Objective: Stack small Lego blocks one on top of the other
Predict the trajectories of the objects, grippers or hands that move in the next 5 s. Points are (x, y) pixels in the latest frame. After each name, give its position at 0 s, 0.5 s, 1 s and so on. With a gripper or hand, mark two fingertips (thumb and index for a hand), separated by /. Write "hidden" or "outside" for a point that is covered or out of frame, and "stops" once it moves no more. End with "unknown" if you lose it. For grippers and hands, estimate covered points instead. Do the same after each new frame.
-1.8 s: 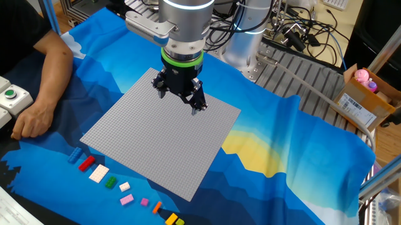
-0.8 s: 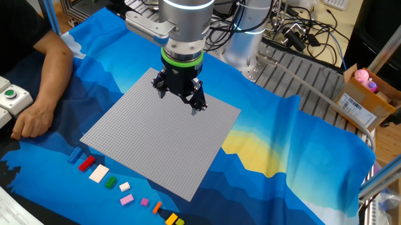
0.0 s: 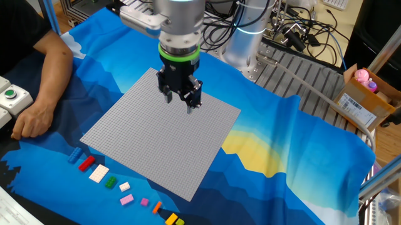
blue Lego brick: (75, 155) (75, 155) (80, 154) (104, 151) (129, 148) (145, 154) (147, 156) stops
human hand: (12, 137)/(18, 139) (12, 137)/(18, 139) (21, 137)/(27, 139) (69, 139)/(76, 142) (116, 141)/(124, 145) (143, 148)/(152, 151) (65, 147)/(72, 147) (18, 146)/(24, 145) stops
gripper: (190, 113)/(170, 102) (185, 111)/(176, 107) (176, 116)/(176, 116) (142, 133)/(142, 133) (130, 138)/(130, 138) (130, 139)/(130, 139) (131, 138)/(131, 138) (132, 137)/(132, 137) (144, 134)/(144, 134) (146, 139)/(146, 139) (146, 141)/(146, 141)

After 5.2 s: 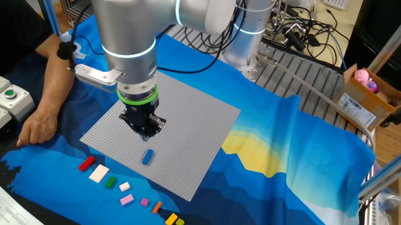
gripper: (146, 141)/(146, 141) (146, 140)/(146, 140) (146, 141)/(146, 141) (148, 154)/(145, 152) (147, 161)/(141, 158) (148, 161)/(142, 159) (150, 160)/(144, 158) stops

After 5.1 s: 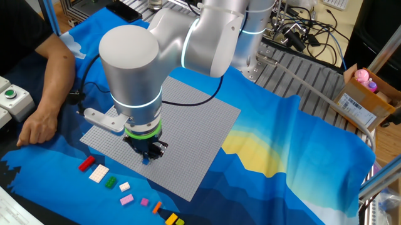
human hand: (18, 146)/(24, 145) (39, 147)/(59, 148) (41, 147)/(71, 149) stops

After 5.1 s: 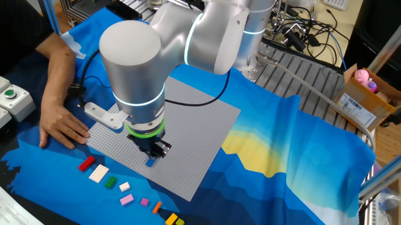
red Lego brick: (86, 164) (86, 164) (86, 164) (86, 164) (86, 164) (86, 164) (86, 164) (87, 164) (93, 161) (112, 152) (133, 146)
human hand: (42, 147)/(73, 148) (42, 147)/(73, 148) (42, 147)/(73, 148) (46, 146)/(74, 147) (50, 146)/(75, 146) (54, 145)/(76, 145) stops
gripper: (154, 159)/(149, 156) (150, 160)/(150, 160) (138, 163)/(132, 160) (120, 162)/(109, 156) (101, 162)/(89, 156) (94, 164)/(83, 158) (90, 164)/(83, 161) (90, 165)/(84, 162) (92, 163)/(89, 161) (118, 148)/(115, 146) (134, 149)/(131, 147)

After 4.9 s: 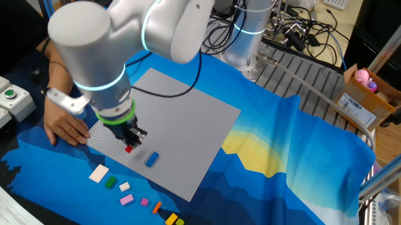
red Lego brick: (132, 146) (139, 147) (140, 149) stops
gripper: (134, 147)/(130, 145) (141, 148)/(138, 146) (142, 151)/(139, 149) (143, 151)/(140, 149) (142, 152)/(139, 150) (142, 152)/(139, 150) (142, 152)/(138, 150) (142, 152)/(138, 151) (142, 153)/(138, 151) (142, 153)/(138, 151) (145, 153)/(135, 147)

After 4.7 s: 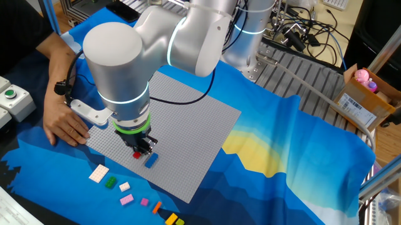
human hand: (53, 144)/(76, 145) (53, 144)/(76, 145) (53, 144)/(76, 145) (53, 144)/(76, 145) (53, 144)/(76, 145) (53, 144)/(76, 145) (53, 144)/(76, 145) (53, 144)/(76, 145) (53, 144)/(75, 145) (53, 145)/(75, 146) (68, 150)/(90, 150)
gripper: (143, 154)/(137, 150) (145, 153)/(135, 147) (141, 150)/(140, 149) (139, 154)/(139, 154) (139, 154)/(139, 154) (139, 154)/(139, 154) (139, 154)/(139, 154) (141, 150)/(141, 150) (141, 151)/(141, 151) (133, 154)/(132, 154) (121, 164)/(116, 160)

